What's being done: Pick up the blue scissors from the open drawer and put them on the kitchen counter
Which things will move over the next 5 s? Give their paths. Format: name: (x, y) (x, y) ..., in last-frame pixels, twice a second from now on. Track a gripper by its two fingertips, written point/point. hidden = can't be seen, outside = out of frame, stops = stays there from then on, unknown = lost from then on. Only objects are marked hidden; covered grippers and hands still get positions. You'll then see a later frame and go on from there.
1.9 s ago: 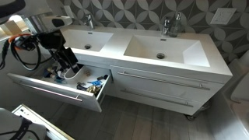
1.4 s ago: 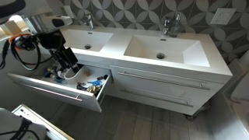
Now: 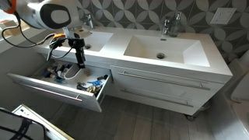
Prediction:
gripper: (84, 68)/(85, 61) (80, 65)/(81, 59) (80, 65)/(82, 59) (76, 70)/(78, 63) (77, 74)/(81, 67) (81, 79)/(85, 71) (83, 81)/(87, 73) (84, 81)/(88, 72) (87, 81)/(91, 74) (87, 83)/(90, 75) (89, 84)/(92, 77)

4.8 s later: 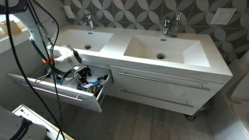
blue scissors: (96, 83) (96, 83) (96, 83) (96, 83) (96, 83) (96, 83) (96, 82) (94, 78) (89, 74) (84, 69) (79, 63)
gripper: (88, 83)/(91, 76) (90, 85)/(93, 79) (92, 84)/(93, 82) (92, 84)/(93, 81) (91, 85)/(93, 80) (92, 83)/(94, 81) (93, 82)/(94, 81) (92, 79)/(93, 77) (86, 75)/(87, 73) (80, 72)/(80, 70) (75, 65)/(75, 63)

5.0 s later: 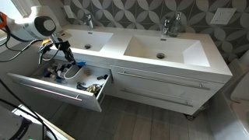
blue scissors: (79, 63) (78, 61) (83, 59) (98, 50) (102, 46) (106, 45) (112, 41) (114, 41) (114, 42) (114, 43) (114, 45)
gripper: (75, 65)/(75, 63) (74, 62)/(74, 60) (78, 59)/(79, 58) (94, 50)/(94, 48) (96, 47)/(97, 46) (101, 46)/(101, 44) (109, 42)/(109, 41) (111, 40)/(111, 39) (112, 43)/(111, 42) (112, 45)/(111, 43) (112, 46)/(110, 44)

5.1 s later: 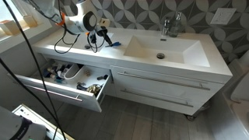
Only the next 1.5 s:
gripper: (112, 46)/(110, 44) (110, 42)/(106, 37) (94, 32)/(89, 26) (85, 32)/(77, 28)

